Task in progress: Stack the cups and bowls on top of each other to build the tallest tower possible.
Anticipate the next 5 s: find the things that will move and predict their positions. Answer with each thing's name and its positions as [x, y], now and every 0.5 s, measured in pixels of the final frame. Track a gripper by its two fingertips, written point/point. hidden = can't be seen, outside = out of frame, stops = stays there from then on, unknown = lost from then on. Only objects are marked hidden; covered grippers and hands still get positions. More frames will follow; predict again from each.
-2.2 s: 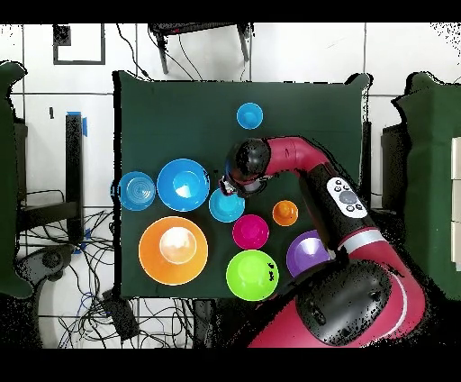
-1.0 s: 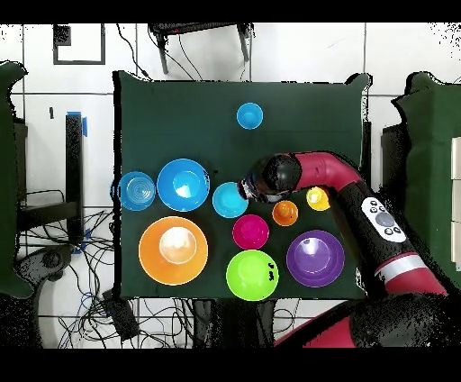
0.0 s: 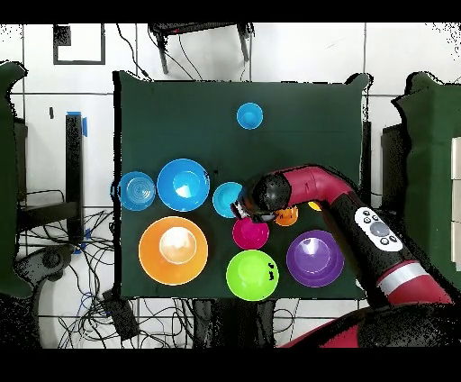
small turquoise bowl: [230, 200] [230, 200] [230, 200] [230, 200] [230, 200] [230, 200] [230, 200] [229, 200] [229, 200] [227, 199] [223, 185]
gripper: [238, 211]/[249, 204] [236, 210]/[246, 203] [236, 209]/[246, 202] [236, 209]/[246, 202] [236, 209]/[246, 202] [237, 208]/[247, 201] [239, 202]/[249, 195] [242, 198]/[248, 194] [242, 193]/[242, 193] [240, 192]/[240, 192] [235, 177]/[235, 177]

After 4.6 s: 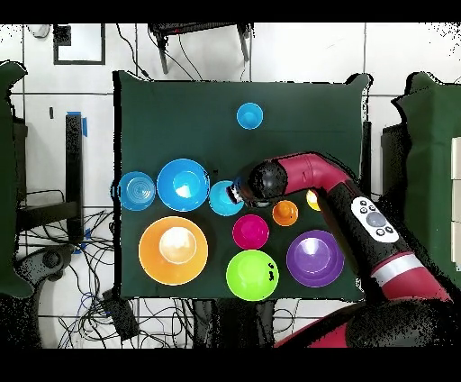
small turquoise bowl: [227, 198] [222, 181] [225, 156] [234, 132] [238, 131] [242, 126] [242, 104] [236, 88] [222, 84] [214, 80] [215, 72]
gripper: [239, 190]/[239, 190] [235, 174]/[235, 174] [239, 155]/[239, 155] [251, 123]/[251, 123] [255, 124]/[255, 124] [262, 125]/[262, 125] [263, 95]/[263, 95] [256, 83]/[256, 83] [237, 79]/[237, 79] [229, 72]/[229, 72] [231, 63]/[231, 63]

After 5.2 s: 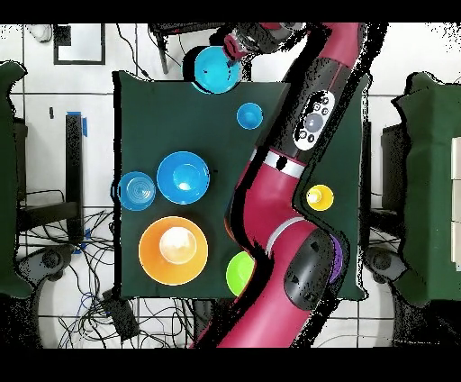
small turquoise bowl: [216, 69] [225, 65] [238, 66] [254, 68] [256, 69] [253, 69] [251, 70] stops
gripper: [233, 61]/[233, 61] [240, 55]/[240, 55] [251, 55]/[251, 55] [269, 57]/[269, 57] [270, 57]/[270, 57] [266, 57]/[266, 57] [264, 58]/[264, 58] stops

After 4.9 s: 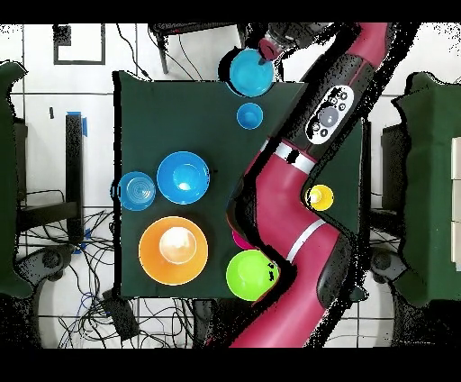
small turquoise bowl: [251, 73] [250, 75] [250, 76] [251, 77] [254, 80] [260, 84] [266, 88] [265, 92] [261, 100] [259, 109] [259, 116]
gripper: [262, 60]/[262, 60] [260, 64]/[260, 64] [260, 65]/[260, 65] [261, 65]/[261, 65] [265, 68]/[265, 68] [275, 73]/[275, 73] [280, 77]/[280, 77] [273, 81]/[273, 81] [268, 88]/[268, 88] [266, 97]/[266, 97] [266, 105]/[266, 105]

